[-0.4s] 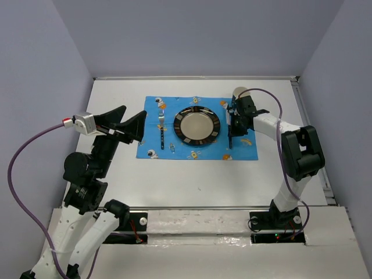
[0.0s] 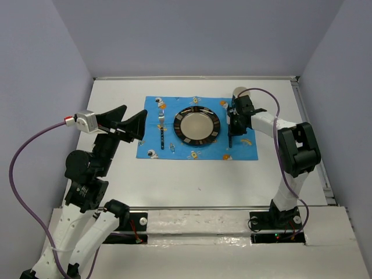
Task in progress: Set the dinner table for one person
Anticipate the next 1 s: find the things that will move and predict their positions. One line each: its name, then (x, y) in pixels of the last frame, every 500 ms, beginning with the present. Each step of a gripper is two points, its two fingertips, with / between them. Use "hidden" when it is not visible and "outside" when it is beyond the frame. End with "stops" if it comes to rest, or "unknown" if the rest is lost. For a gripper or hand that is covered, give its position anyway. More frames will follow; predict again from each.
robot's right gripper: (229, 135)/(230, 135) (226, 132)/(233, 133) (247, 103)/(266, 100)

